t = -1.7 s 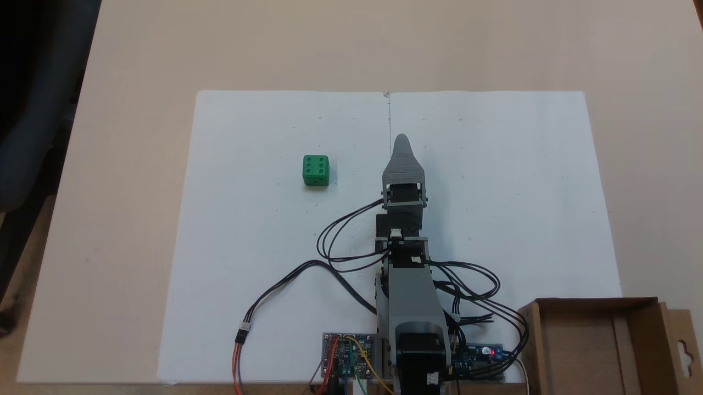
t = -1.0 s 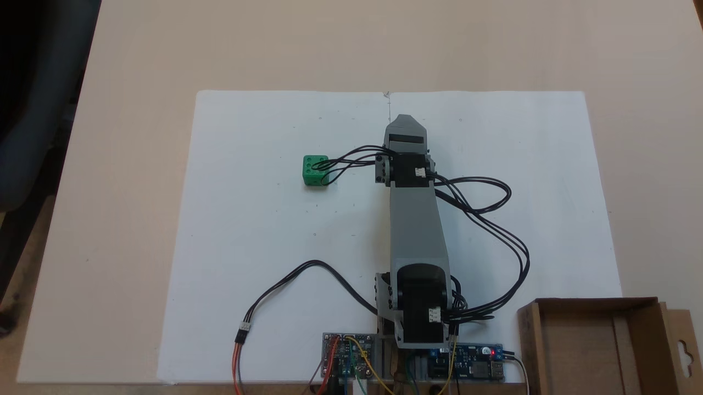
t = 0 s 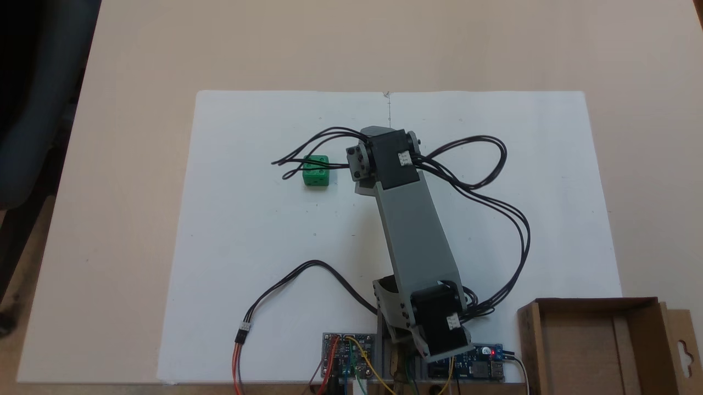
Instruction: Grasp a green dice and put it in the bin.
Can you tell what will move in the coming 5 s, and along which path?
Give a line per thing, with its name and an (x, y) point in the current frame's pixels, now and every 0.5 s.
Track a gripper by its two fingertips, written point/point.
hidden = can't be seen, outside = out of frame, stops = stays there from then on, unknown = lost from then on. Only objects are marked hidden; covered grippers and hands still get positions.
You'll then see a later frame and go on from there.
gripper: (343, 129)/(367, 163) (274, 139)/(311, 157) (254, 140)/(293, 154) (256, 142)/(293, 156) (263, 141)/(300, 156) (264, 145)/(299, 159) (272, 151)/(306, 164) (275, 157)/(308, 169) (284, 166)/(310, 175) (291, 167)/(307, 173) (295, 160)/(312, 167)

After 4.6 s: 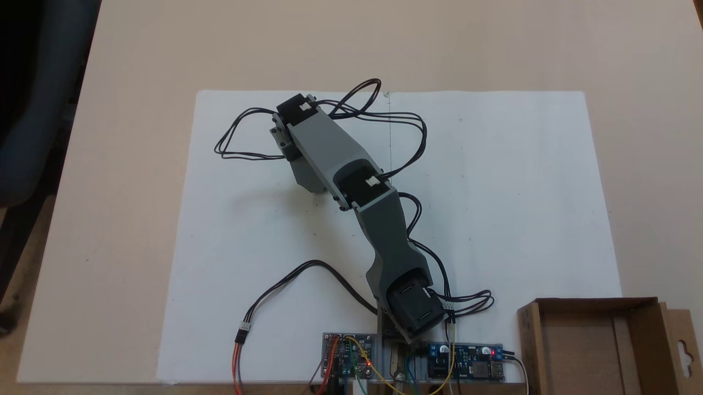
green dice: hidden hidden hidden hidden hidden hidden hidden hidden (619, 360) (601, 381) (603, 382)
gripper: (293, 165)/(309, 172) (297, 156)/(313, 164) (303, 109)/(321, 121) (344, 87)/(358, 104) (490, 70)/(484, 92) (623, 154)/(601, 167) (680, 265)/(651, 265) (670, 345)/(641, 336) (675, 350)/(619, 331) (678, 314)/(622, 302) (587, 120)/(552, 152)

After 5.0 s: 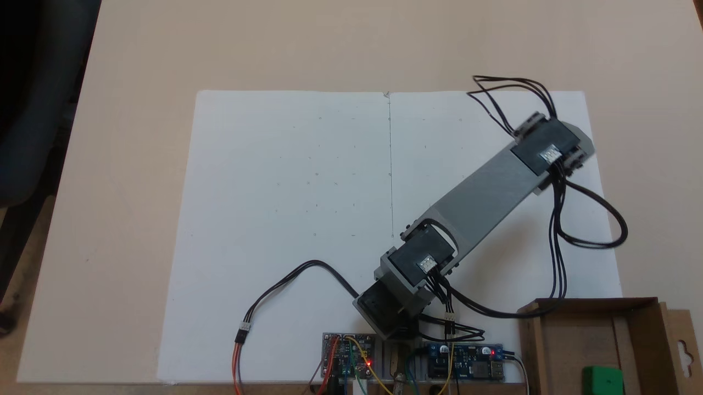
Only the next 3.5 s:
gripper: (587, 120)/(552, 152) (457, 27)/(449, 72) outside/(390, 45) (392, 13)/(392, 53) (395, 61)/(395, 93) (402, 103)/(401, 128) (404, 115)/(402, 132) (406, 126)/(404, 133)

